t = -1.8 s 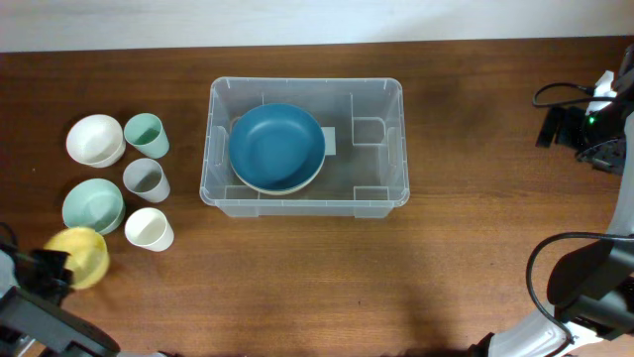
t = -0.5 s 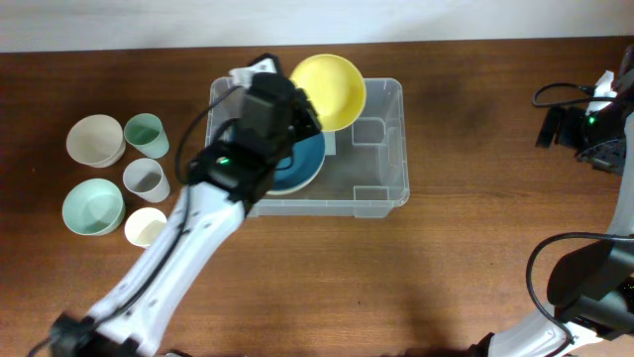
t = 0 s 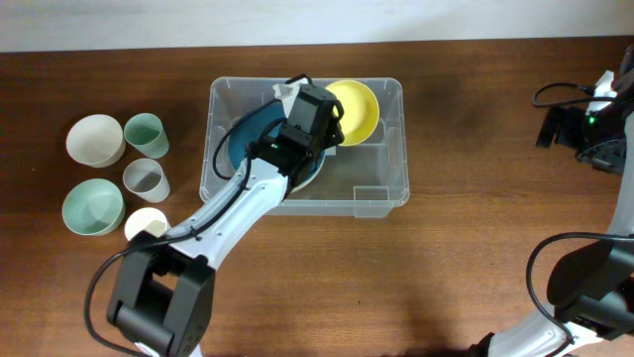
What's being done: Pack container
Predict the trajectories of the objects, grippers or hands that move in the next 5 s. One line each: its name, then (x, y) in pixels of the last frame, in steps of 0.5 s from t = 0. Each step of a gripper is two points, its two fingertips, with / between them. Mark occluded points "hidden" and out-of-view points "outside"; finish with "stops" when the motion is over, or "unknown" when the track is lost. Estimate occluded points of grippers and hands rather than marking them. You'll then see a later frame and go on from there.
yellow bowl: (348, 113) (366, 132) (363, 139) (361, 142) (358, 146) (355, 143) (355, 133) (356, 125) (351, 136) stops
robot's left gripper: (323, 120)/(323, 120) (339, 137)/(339, 137) (336, 144)/(338, 143) (334, 146)/(337, 145) (332, 152)/(338, 150) (326, 153)/(344, 149) (327, 145)/(349, 140) (333, 124)/(356, 120) (329, 125)/(356, 122) (224, 85)/(279, 75) (46, 177)/(93, 125)

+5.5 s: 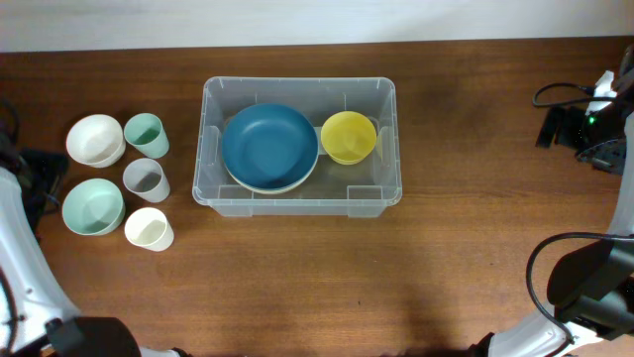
mint green bowl: (93, 207) (93, 207) (94, 208) (94, 213) (80, 211) (85, 156) (224, 93) (342, 108) (348, 121) (350, 123) (351, 131)
robot's left gripper: (34, 241)/(55, 185) (66, 265)/(75, 214) (86, 273)/(97, 228) (91, 254)/(93, 245) (84, 247)/(84, 247) (37, 193)/(37, 193) (226, 98)/(227, 98) (319, 115)/(319, 115) (322, 125)/(322, 125) (324, 128)/(324, 128) (321, 133)/(331, 132)

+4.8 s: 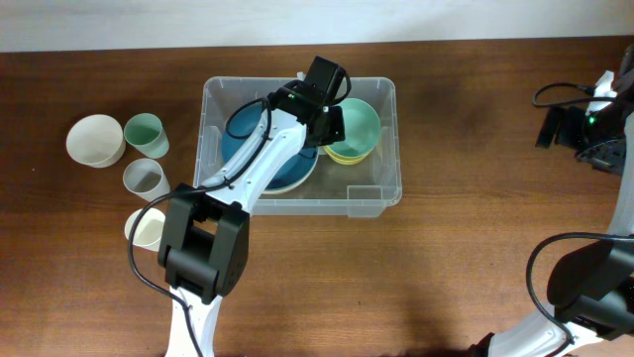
white bowl: (96, 141) (96, 141) (96, 141) (96, 141) (96, 141) (96, 141) (97, 142) (98, 149) (104, 155) (41, 140) (70, 69)
robot's left gripper: (325, 132)/(327, 132) (318, 130)/(336, 128) (181, 87)/(232, 65) (52, 174)/(81, 129) (63, 177)/(84, 138) (72, 182)/(92, 145) (84, 189)/(102, 159) (91, 182)/(98, 171) (92, 178)/(92, 178) (22, 186)/(23, 186) (66, 89)/(66, 89)

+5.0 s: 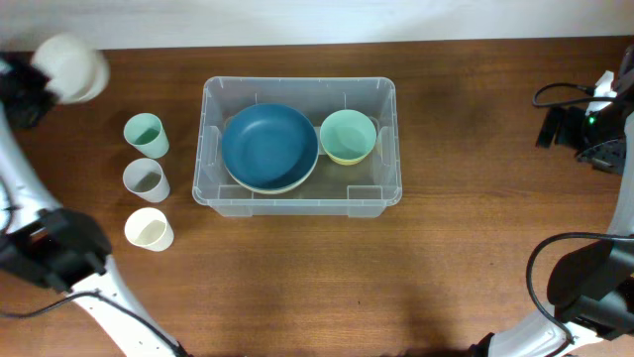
white bowl: (70, 69) (239, 79) (344, 99) (351, 129) (350, 132) stops
robot's left gripper: (66, 89)/(66, 89) (239, 66)/(239, 66) (322, 109)/(322, 109) (328, 129)/(329, 129) (316, 128)/(344, 128) (328, 119)/(328, 119) (350, 133)/(350, 133) (345, 145)/(345, 145) (327, 126)/(327, 126) (159, 88)/(179, 80) (97, 135)/(139, 112)

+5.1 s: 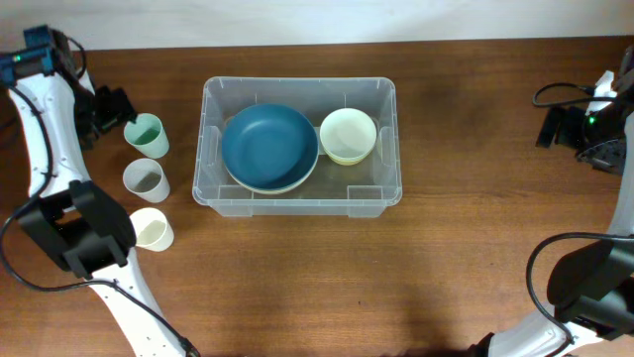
mint green cup: (147, 136) (147, 136) (147, 136) (120, 115) (127, 101) (272, 110) (343, 144) (342, 163) (342, 168) (345, 178) (345, 178)
robot's left gripper: (95, 143)/(135, 120) (100, 145)/(134, 125) (114, 151)/(137, 138) (128, 144)/(128, 144) (97, 89)/(97, 89) (281, 86)/(281, 87) (333, 142)/(333, 143) (329, 161)/(330, 161) (328, 163)/(330, 164) (323, 160)/(332, 162) (299, 94)/(324, 101)

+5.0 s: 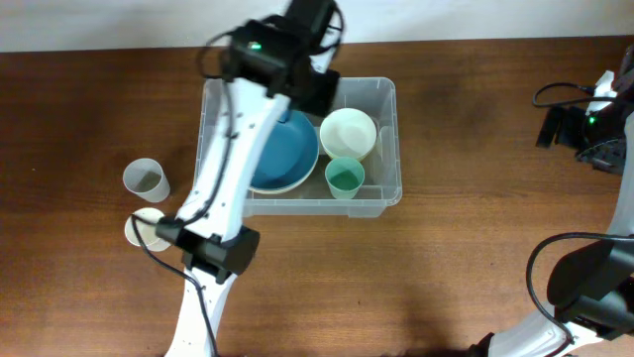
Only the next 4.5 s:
grey cup: (147, 180) (147, 180) (147, 180) (148, 177) (149, 177) (149, 177) (121, 80) (326, 92) (356, 141) (352, 153)
robot's left gripper: (299, 94)/(324, 101) (164, 87)/(215, 77) (101, 161)/(147, 139) (110, 186)/(151, 163) (111, 188)/(148, 166) (137, 187)/(137, 187) (115, 88)/(116, 87) (318, 101)/(318, 102) (341, 138)/(342, 139) (336, 156)/(336, 157)

